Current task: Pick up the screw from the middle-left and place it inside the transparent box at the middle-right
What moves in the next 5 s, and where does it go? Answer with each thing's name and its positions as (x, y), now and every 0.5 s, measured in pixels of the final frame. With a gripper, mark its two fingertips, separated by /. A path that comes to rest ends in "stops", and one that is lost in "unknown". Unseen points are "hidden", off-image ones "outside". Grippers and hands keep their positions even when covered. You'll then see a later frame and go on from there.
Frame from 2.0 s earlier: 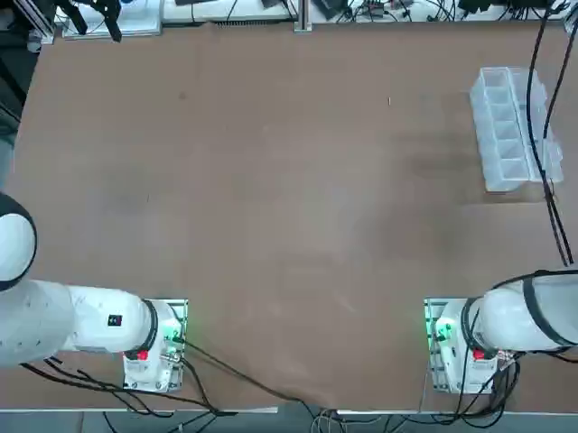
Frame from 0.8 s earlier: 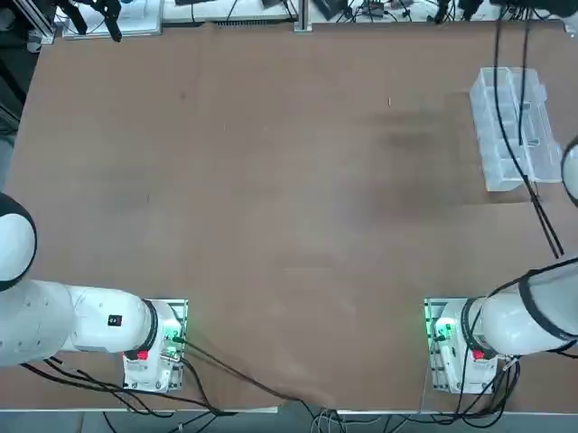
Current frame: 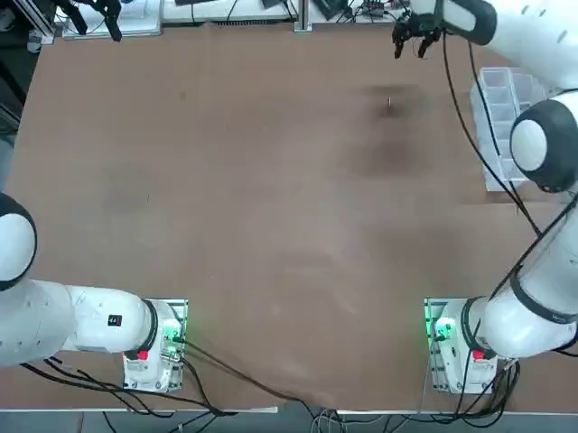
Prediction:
right gripper: (397, 58)/(420, 57) (389, 63)/(411, 61) (384, 69)/(404, 68) (382, 84)/(401, 82) (383, 92)/(400, 90) (383, 98)/(399, 96) (384, 101)/(399, 99) (384, 102)/(397, 101) stops

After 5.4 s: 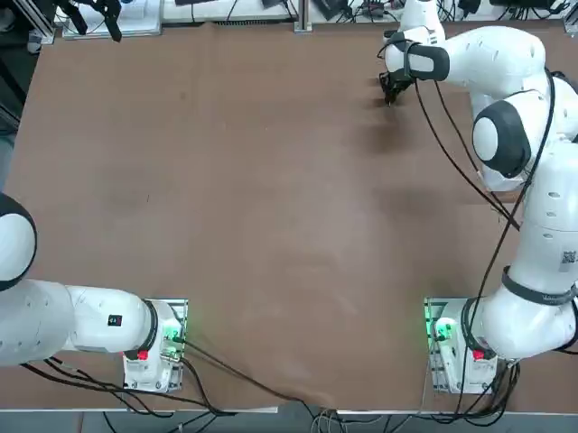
small metal screw: (389, 102) (390, 101) (419, 70) (466, 73) (504, 85) (506, 101) hidden hidden hidden hidden hidden
right gripper: (387, 103)/(392, 102) (388, 102)/(393, 101) (417, 70)/(423, 69) (464, 73)/(470, 72) (501, 85)/(508, 84) (503, 101)/(508, 99) (501, 102)/(511, 99) (503, 88)/(523, 82) (517, 40)/(545, 32) outside outside

